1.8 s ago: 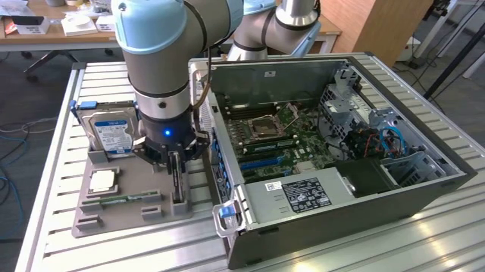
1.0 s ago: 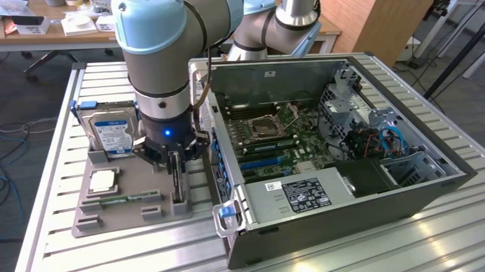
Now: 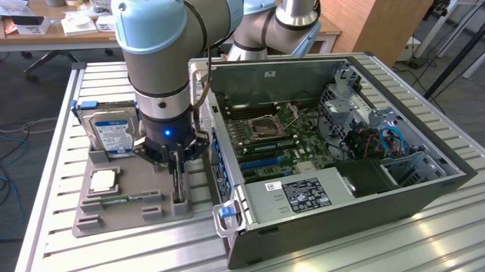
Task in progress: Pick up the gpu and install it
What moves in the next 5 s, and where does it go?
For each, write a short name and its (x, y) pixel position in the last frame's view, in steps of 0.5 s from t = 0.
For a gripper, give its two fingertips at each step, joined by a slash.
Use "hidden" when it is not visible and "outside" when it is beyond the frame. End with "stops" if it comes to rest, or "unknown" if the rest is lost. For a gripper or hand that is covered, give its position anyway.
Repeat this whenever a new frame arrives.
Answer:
graphics card: (177, 176) (177, 176) (176, 175) (176, 172) (175, 168) (175, 165) (174, 161) (174, 156) (173, 150) (173, 143) (173, 136)
gripper: (181, 171)/(173, 172) (181, 171)/(173, 172) (181, 170)/(173, 171) (181, 166)/(172, 167) (180, 162)/(172, 163) (180, 157)/(171, 158) (180, 155)/(171, 156) (180, 151)/(171, 152) (180, 146)/(171, 147) (179, 140)/(170, 140) (178, 132)/(169, 132)

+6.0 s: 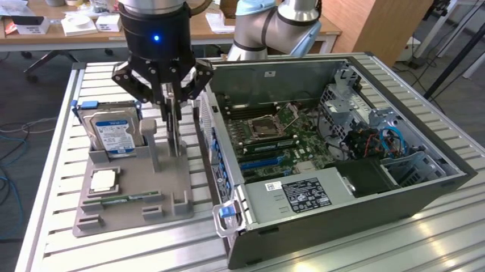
graphics card: (172, 122) (171, 115) (171, 108) (171, 103) (172, 102) (173, 101) (183, 99) (196, 98) (208, 97) (221, 96) (235, 95)
gripper: (177, 117)/(167, 118) (177, 110)/(166, 111) (177, 103)/(166, 104) (176, 98)/(165, 98) (176, 97)/(165, 98) (180, 97)/(169, 98) (189, 96)/(178, 97) (200, 95)/(189, 96) (212, 94)/(201, 95) (224, 93)/(214, 93) (238, 92)/(228, 92)

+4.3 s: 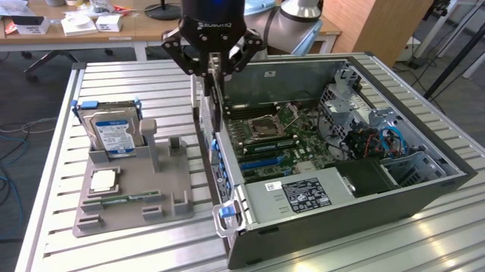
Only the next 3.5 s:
graphics card: (215, 96) (229, 95) (243, 94) (257, 93) (270, 92) (280, 92) (289, 91) (294, 91)
gripper: (219, 93)/(209, 94) (232, 92)/(223, 93) (246, 91)/(236, 91) (259, 90)/(250, 90) (272, 88)/(263, 89) (281, 88)/(272, 88) (289, 87)/(280, 87) (297, 86)/(288, 87)

